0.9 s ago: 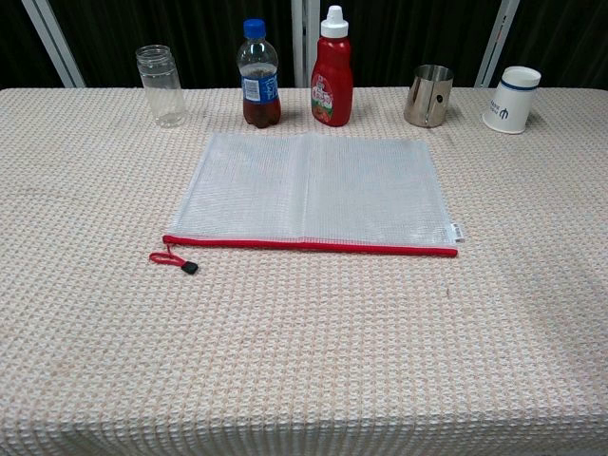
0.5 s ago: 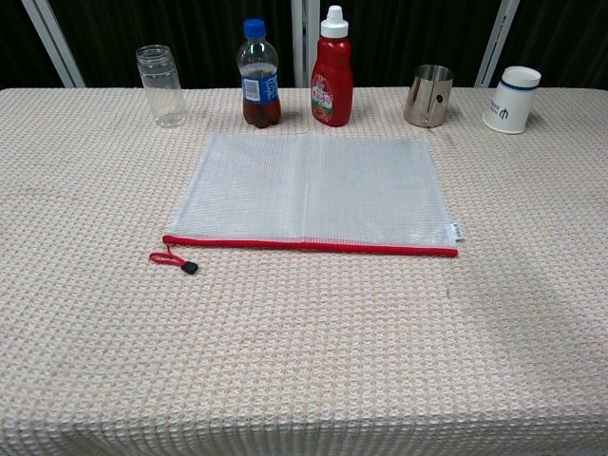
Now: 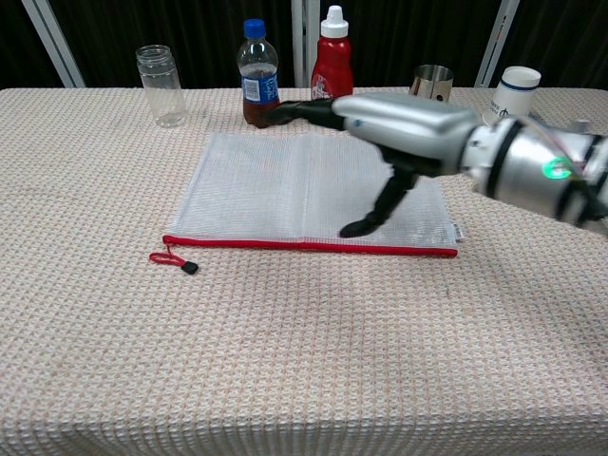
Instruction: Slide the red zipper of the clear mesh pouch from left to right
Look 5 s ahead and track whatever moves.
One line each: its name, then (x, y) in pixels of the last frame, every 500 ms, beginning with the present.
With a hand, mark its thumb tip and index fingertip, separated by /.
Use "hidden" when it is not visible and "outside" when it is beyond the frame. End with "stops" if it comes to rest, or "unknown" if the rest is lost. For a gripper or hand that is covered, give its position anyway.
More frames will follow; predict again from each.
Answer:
left robot hand: outside outside outside outside outside outside outside outside (54, 216)/(87, 139) (109, 212)/(138, 147) (170, 207)/(189, 165)
right robot hand: (342, 233)/(267, 118) (237, 252)/(161, 161) (161, 278)/(87, 191) (163, 272)/(110, 233) (163, 270)/(133, 253) (162, 268)/(144, 259) (156, 256)/(145, 255) (148, 235)/(140, 238) (133, 186)/(125, 191) (130, 151)/(122, 156) (128, 138)/(119, 142)

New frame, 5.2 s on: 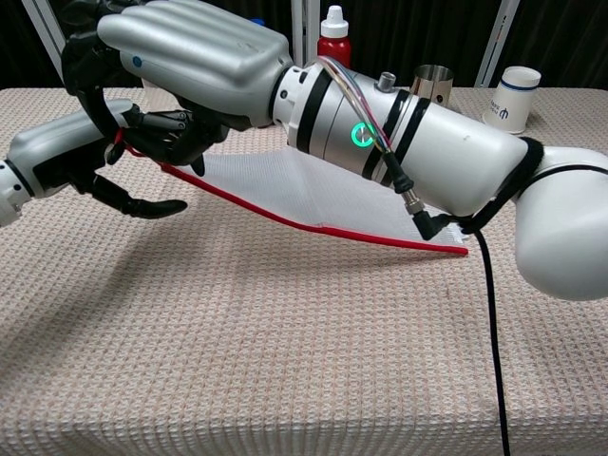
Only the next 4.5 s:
clear mesh pouch with red zipper: (319, 188) (317, 190) (309, 185) (299, 182) (280, 176) (252, 166) (222, 154) (240, 168) (275, 183) (275, 183)
left robot hand: (185, 205)/(200, 173) (195, 197)/(195, 182) (194, 190)/(187, 176) (184, 177)/(181, 165) (161, 154)/(171, 133) (127, 145)/(169, 126) (99, 153)/(138, 130) (95, 189)/(130, 152) (100, 232)/(130, 174) outside
right robot hand: (125, 136)/(116, 140) (125, 127)/(117, 131) (154, 131)/(143, 134) (196, 152)/(184, 153) (233, 162)/(221, 162) (314, 158)/(303, 159) (418, 150)/(406, 150) (480, 163)/(446, 122) (512, 179)/(445, 78) outside

